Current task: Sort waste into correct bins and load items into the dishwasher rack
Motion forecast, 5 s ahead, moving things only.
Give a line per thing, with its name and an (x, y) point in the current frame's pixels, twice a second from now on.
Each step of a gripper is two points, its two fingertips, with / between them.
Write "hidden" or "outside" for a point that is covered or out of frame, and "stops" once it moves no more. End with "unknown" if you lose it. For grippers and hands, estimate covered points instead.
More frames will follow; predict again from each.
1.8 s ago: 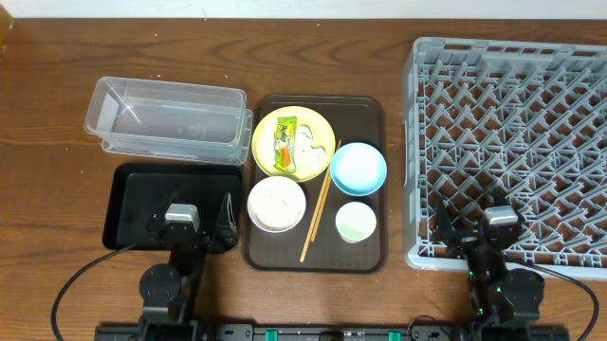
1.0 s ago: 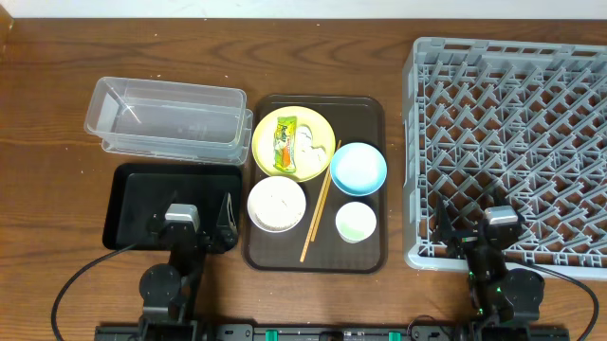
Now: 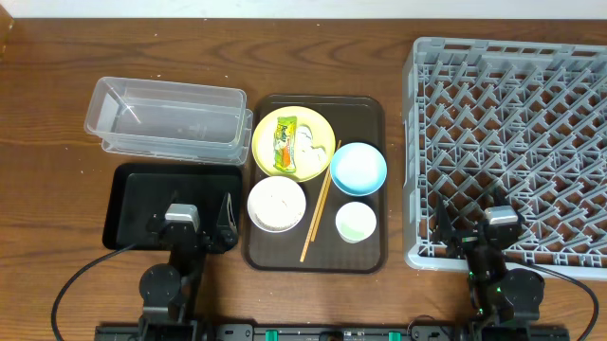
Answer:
green and yellow snack wrapper: (285, 144) (285, 144) (285, 144) (285, 144) (285, 144) (285, 144) (285, 144) (285, 144) (286, 141) hidden (204, 130)
robot's left gripper: (179, 192)/(228, 195) (179, 192)/(228, 195) (185, 201)/(231, 202) (186, 184)/(234, 183) (197, 171)/(244, 167) (233, 123)/(275, 124) (261, 138)/(299, 145) (272, 154)/(291, 158) (279, 153)/(280, 153) (214, 106)/(215, 106) (189, 116)/(206, 99)
robot's right gripper: (439, 196)/(491, 190) (440, 195)/(493, 189) (441, 195)/(493, 192) (447, 183)/(500, 184) (446, 175)/(498, 177) stops

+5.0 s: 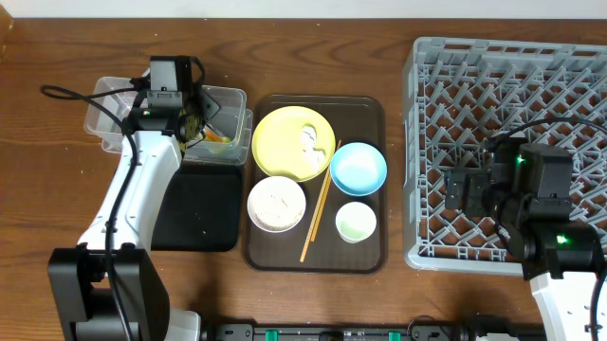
crumpled white napkin: (312, 148) (312, 148) (312, 148) (305, 140) (239, 119) (189, 133) (181, 138) stops
pale pink bowl: (276, 204) (276, 204) (276, 204) (276, 204) (276, 204) (276, 204) (276, 204) (276, 204) (272, 201) (245, 193) (223, 188)
rice: (275, 207) (275, 207) (275, 207) (275, 207) (275, 207) (275, 207) (275, 207) (275, 207) (272, 205) (245, 198) (221, 200)
robot's left gripper: (189, 116)/(206, 99) (253, 113)/(277, 103) (290, 137)/(314, 132) (298, 130)/(299, 130) (215, 92)/(219, 90) (188, 114)/(208, 103) (264, 163)/(287, 160) (297, 199)/(316, 201) (302, 207)/(303, 207) (283, 197)/(284, 197) (239, 181)/(240, 181)

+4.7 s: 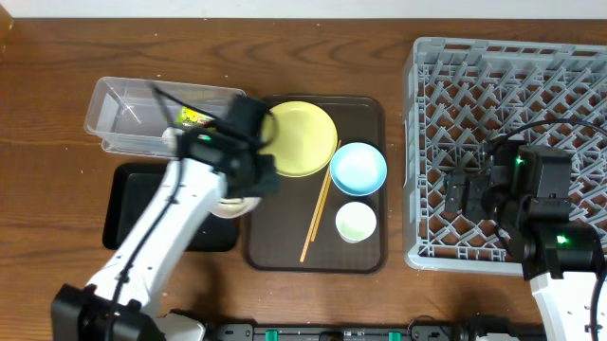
pale pink bowl: (232, 189) (217, 187) (202, 185) (194, 184) (192, 189) (192, 184) (193, 177) (191, 175) (190, 175) (216, 182) (249, 193)
rice: (231, 194) (214, 204) (197, 215) (191, 220) stops
robot's left gripper: (260, 185)/(261, 185) (229, 189)/(230, 188) (198, 178)/(198, 178) (189, 170)/(189, 169) (187, 169)/(187, 169) (188, 170)/(187, 169) (186, 167)/(186, 166) (185, 166)/(185, 166) (183, 165)/(183, 165) (225, 176)/(226, 176) (294, 205)/(296, 205)

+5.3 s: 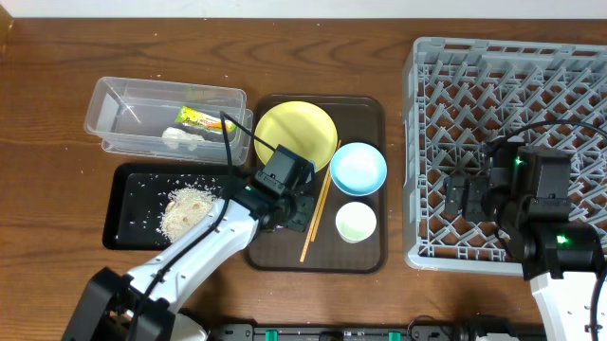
white cup: (356, 223) (356, 223) (355, 225) (344, 208) (341, 186) (349, 172) (354, 163) (356, 164) (357, 163) (373, 164) (444, 180)
robot's left gripper: (298, 209)/(305, 211) (298, 185)/(322, 194) (328, 208)/(350, 219) (336, 217)/(337, 217) (298, 145)/(299, 144) (331, 159)/(331, 159) (341, 170)/(341, 169) (341, 169)/(341, 169) (341, 170)/(341, 170) (324, 176)/(333, 170) (280, 174)/(295, 173)
robot's right gripper: (446, 182)/(497, 184) (446, 182)/(497, 184) (446, 182)/(497, 184) (446, 182)/(497, 184) (424, 176)/(470, 169) (367, 197)/(389, 169) (352, 184)/(363, 152) (353, 187)/(362, 158) (354, 183)/(361, 161) (367, 180)/(381, 164) (454, 161)/(481, 158)

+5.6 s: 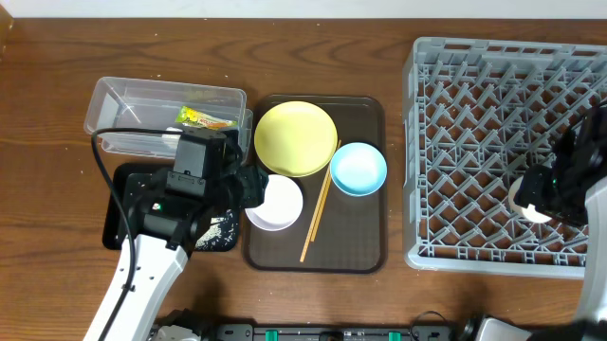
light blue bowl: (358, 169) (358, 169) (358, 169) (358, 169) (358, 166) (360, 155) (362, 146) hidden (482, 55) (472, 58) (459, 64)
robot's left gripper: (249, 178)/(267, 177) (244, 179)/(270, 178) (225, 201)/(254, 198) (218, 203)/(247, 200) stops
robot's right gripper: (521, 200)/(551, 212) (503, 198)/(553, 219) (485, 130)/(531, 143) (374, 137)/(407, 124) (364, 159)/(389, 150) (378, 160)/(378, 160) (406, 112)/(406, 112) (505, 45)/(505, 45) (509, 41)/(509, 41) (488, 54)/(488, 54) (471, 83)/(471, 83)

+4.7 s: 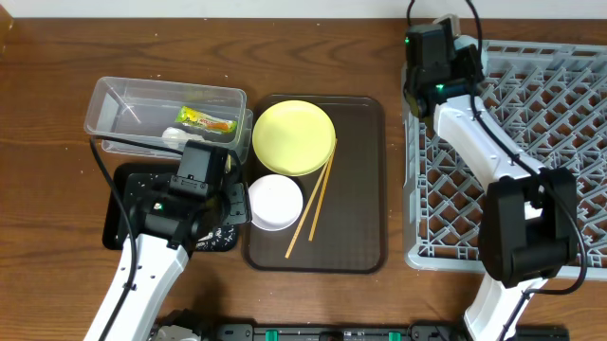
pale pink bowl: (274, 203) (274, 203) (274, 203) (273, 203) (287, 192) (359, 140) (432, 87) (561, 59) (556, 76) (526, 82) (500, 94)
light blue bowl: (465, 61) hidden hidden hidden (437, 104) stops
robot's left gripper: (218, 204)/(247, 200) (218, 204)/(247, 200) (217, 206)/(247, 202) (176, 224)/(207, 208) (168, 228)/(199, 208) stops
robot's right gripper: (478, 61)/(478, 61) (459, 99)/(469, 96) (421, 93)/(452, 87) (323, 154)/(348, 142) (297, 200)/(310, 193) (316, 174)/(316, 174) (450, 74)/(450, 74) (579, 54)/(579, 54) (569, 74)/(569, 74) (537, 78)/(537, 78) (490, 106)/(503, 104)

